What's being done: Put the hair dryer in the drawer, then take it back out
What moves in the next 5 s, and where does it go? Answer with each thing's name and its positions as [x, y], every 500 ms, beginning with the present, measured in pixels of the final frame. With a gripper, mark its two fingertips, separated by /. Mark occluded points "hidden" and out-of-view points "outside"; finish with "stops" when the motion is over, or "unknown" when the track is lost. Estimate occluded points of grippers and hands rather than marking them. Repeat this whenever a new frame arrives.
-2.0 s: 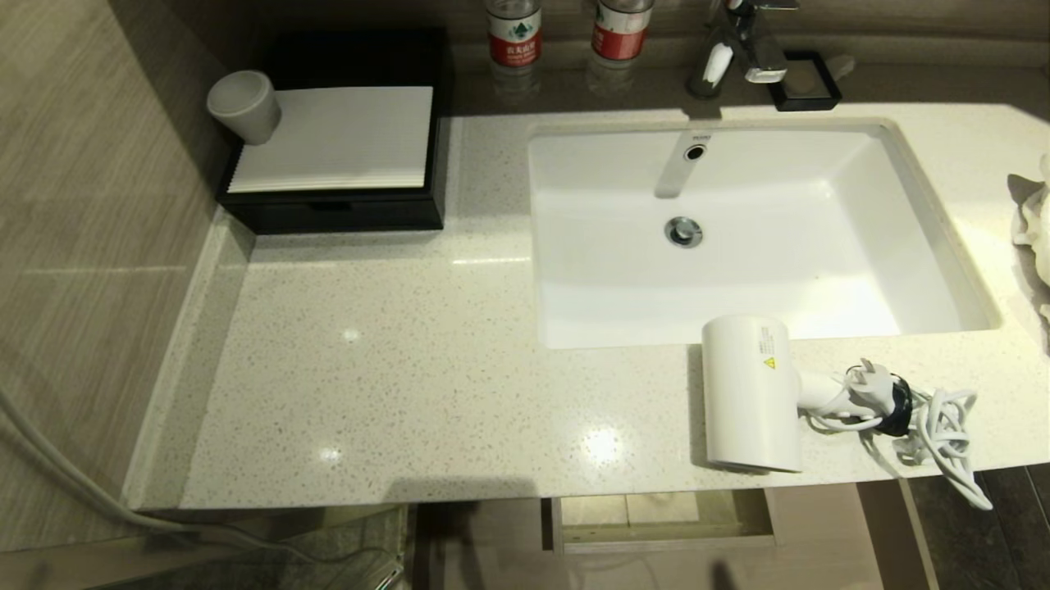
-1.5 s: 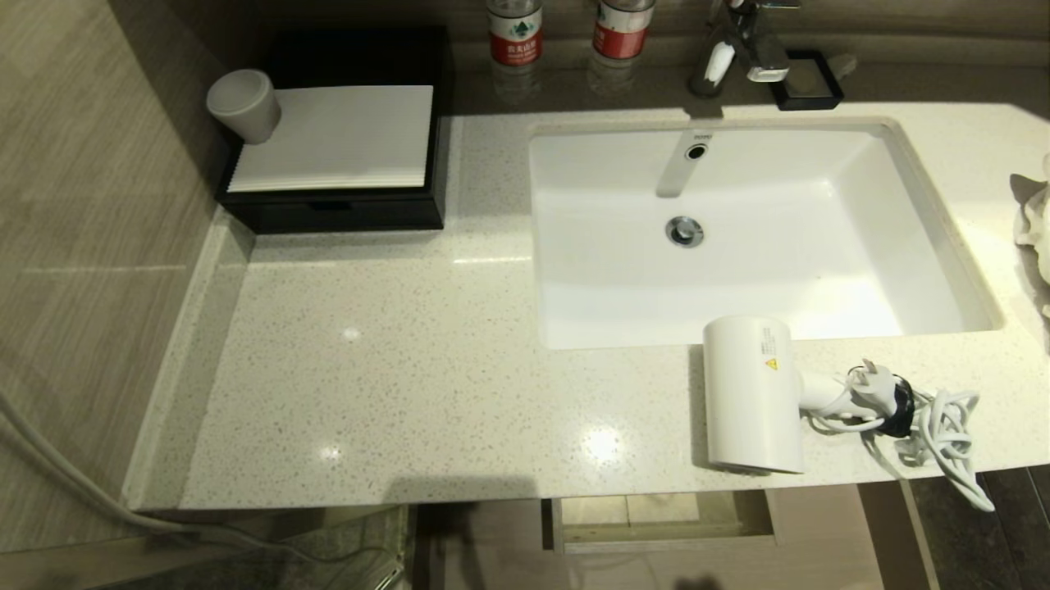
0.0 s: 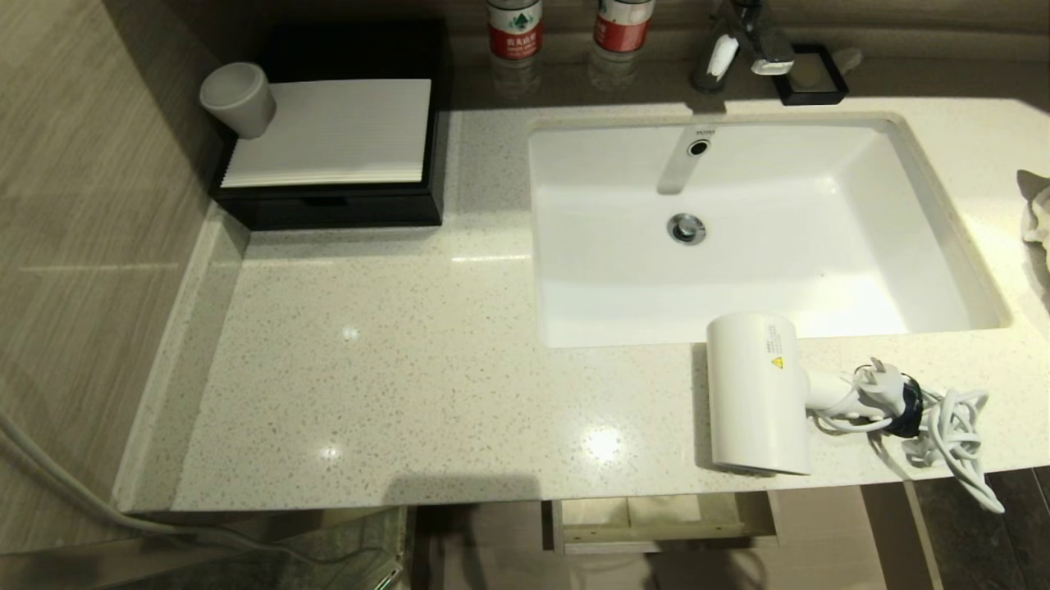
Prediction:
white hair dryer: [797, 398] [797, 398] [797, 398] [797, 398] [797, 398] [797, 398] [797, 398] [796, 404] [789, 408] [808, 403] [837, 396]
robot's right gripper: outside [936, 561]/[965, 513] [916, 521]/[972, 443] [905, 495]/[963, 392] [877, 487]/[924, 378] [849, 467]/[886, 362] [822, 469]/[848, 370] [818, 469]/[837, 383] [823, 452]/[834, 404] [845, 445]/[858, 398] [879, 438]/[896, 388]

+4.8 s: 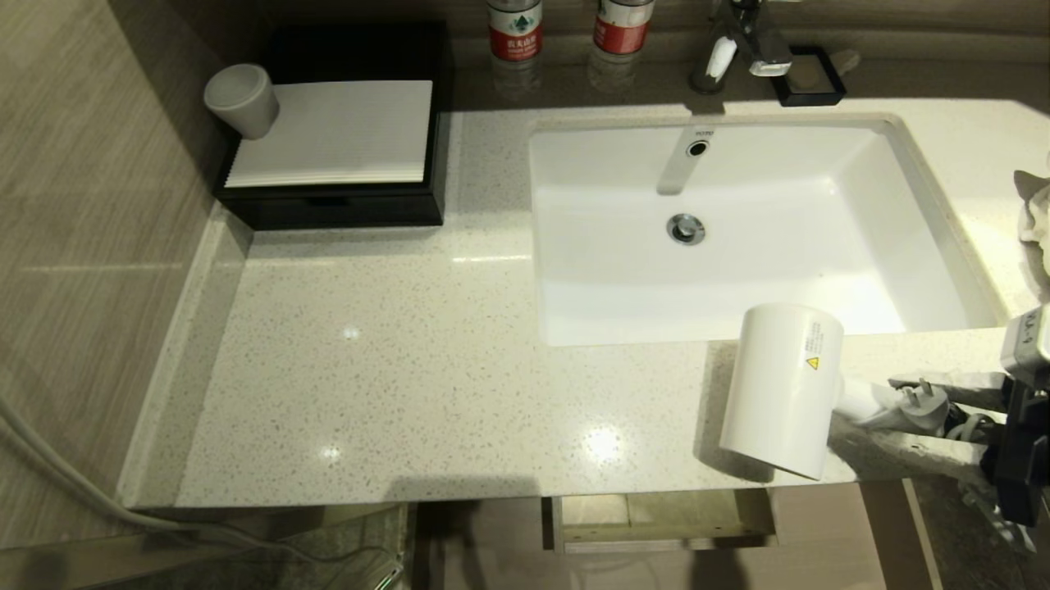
white hair dryer: [822, 400] [856, 390] [843, 395] stops
robot's right gripper: [863, 442]/[878, 393] [902, 436]/[923, 385] [931, 435]/[947, 400] [943, 429]/[944, 427] [943, 438]/[944, 435] [948, 430]/[949, 428] [955, 428]/[956, 425] [945, 467]/[971, 410] [927, 505]/[964, 409] [905, 502]/[939, 396] [881, 478]/[911, 375]

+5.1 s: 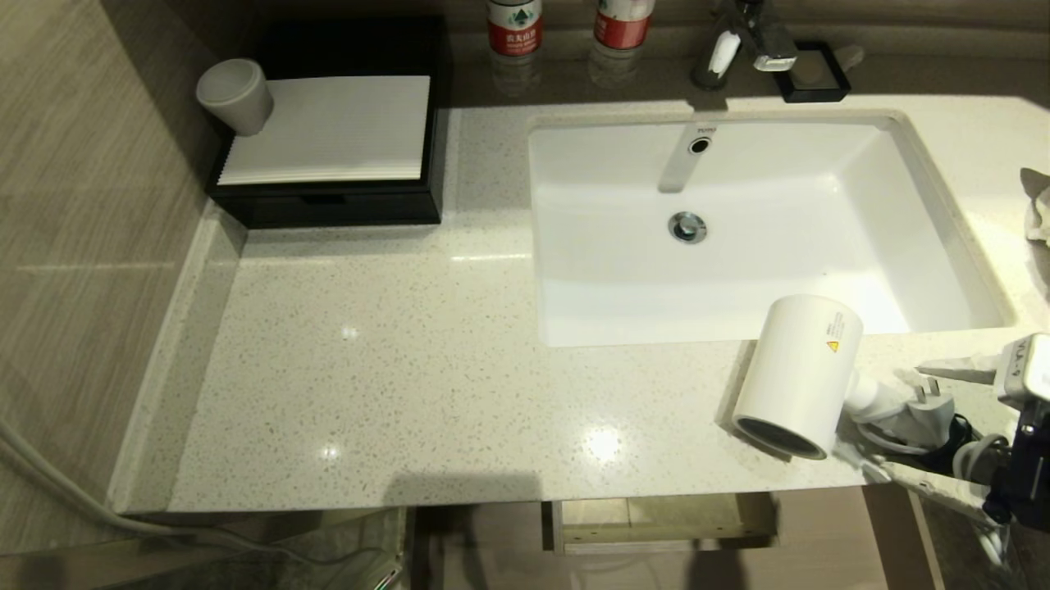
white hair dryer: [838, 395] [831, 394] [819, 377] [839, 359] [858, 341] [870, 341] [876, 352] [880, 361] [882, 369] [881, 380] [877, 383]
wooden drawer: [660, 541] [660, 541] [660, 541] [660, 541] [660, 541] [660, 541] [660, 541] [659, 534] [658, 518] stops
robot's right gripper: [876, 475]/[905, 373] [856, 457]/[884, 363] [845, 432]/[864, 366] [858, 405]/[873, 360] [878, 390]/[897, 343] [894, 392]/[915, 343] [900, 408]/[921, 357] [902, 416]/[923, 364] [905, 423]/[927, 371] [909, 431]/[931, 378] [911, 433]/[933, 381]

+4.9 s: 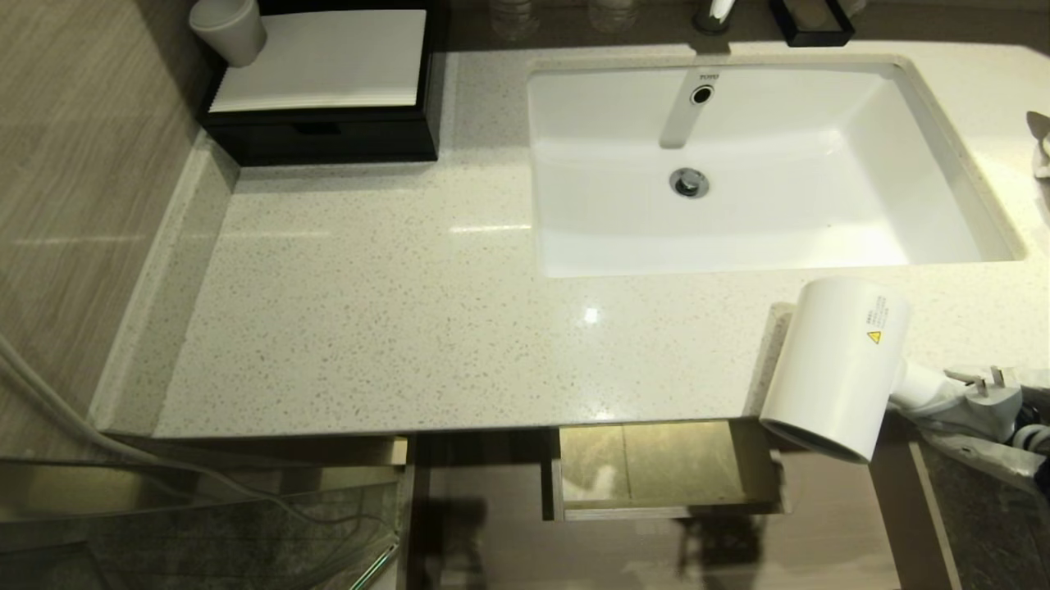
white hair dryer: [876, 382] [879, 386] [881, 392] [885, 397] [896, 411] [906, 424] [908, 435] [909, 446] stops
wooden drawer: [661, 515] [662, 497] [658, 456] [654, 423] [652, 406] [651, 390] [673, 391] [695, 391] [717, 394] [742, 404] [754, 409]
robot's right gripper: [911, 434]/[933, 381] [912, 437]/[934, 384] [915, 442]/[938, 389] [920, 451]/[942, 397] [929, 468]/[952, 413] [943, 480]/[970, 424] [950, 487]/[979, 435] [951, 502]/[979, 449] [950, 511]/[978, 457] stops

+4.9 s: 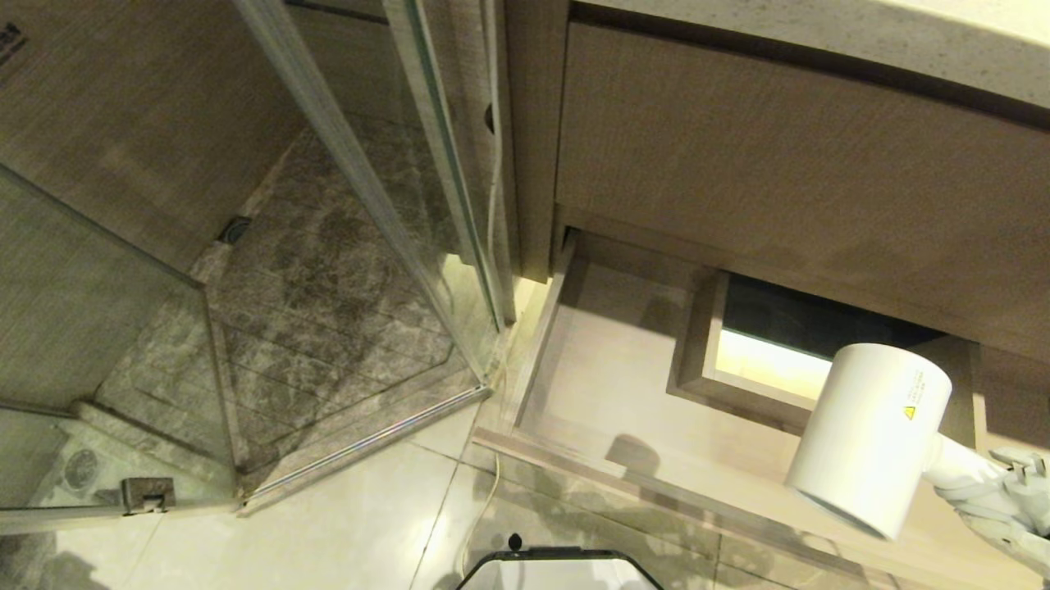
white hair dryer: [907, 454] [909, 454] [911, 454] [911, 454] [911, 454] [924, 407] [944, 344] [938, 310] [929, 287] [904, 273] [868, 276]
wooden drawer: [763, 413] [698, 386] [650, 367] [654, 366] [659, 358] stops
robot's right gripper: [950, 511]/[978, 458] [950, 514]/[977, 462] [951, 513]/[978, 460] [950, 516]/[978, 463] [950, 516]/[978, 463] [970, 469]/[1003, 424] [990, 409]/[1034, 384] [963, 380]/[1004, 365] [945, 335]/[984, 325] [917, 306]/[954, 298] [865, 303]/[898, 296]

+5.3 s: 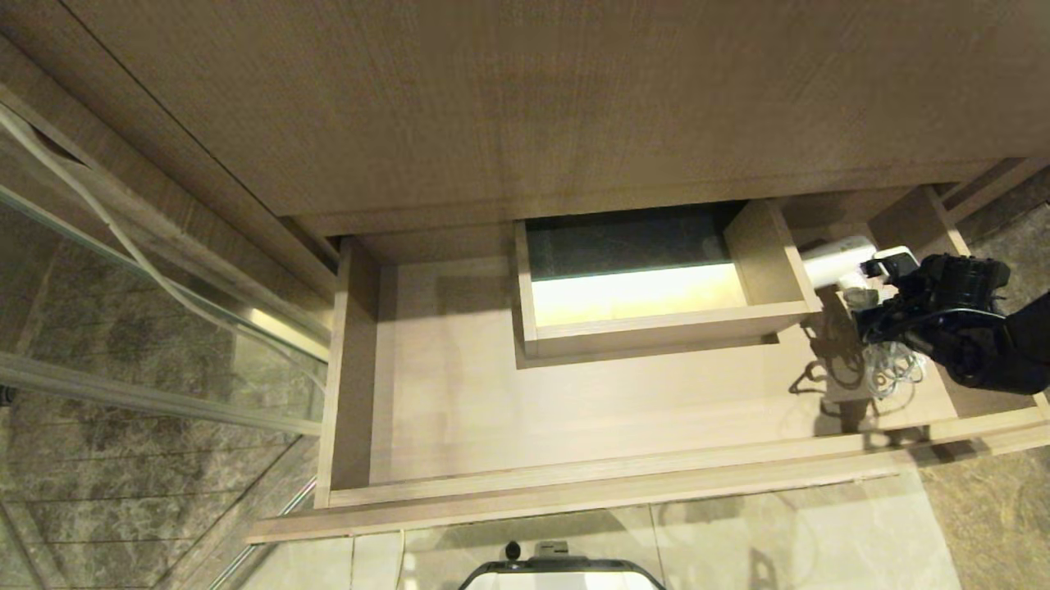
white hair dryer: [847, 284] [857, 271] [857, 273] [846, 286] [842, 292] [843, 293] [843, 293] [843, 293] [843, 293] [840, 285] [815, 216]
wooden drawer: [660, 357] [660, 357] [660, 357] [660, 357] [660, 357] [660, 357] [660, 357] [660, 357] [660, 357] [658, 349] [644, 259]
robot's right gripper: [850, 311]/[882, 303] [864, 295]/[897, 285] [866, 301]/[899, 291] [852, 311]/[888, 300] [848, 310]/[906, 293] [897, 292]/[942, 279] [979, 342]/[981, 341] [1014, 492]/[1016, 492] [984, 487]/[986, 486] [956, 462]/[958, 461] [930, 318]/[932, 317]

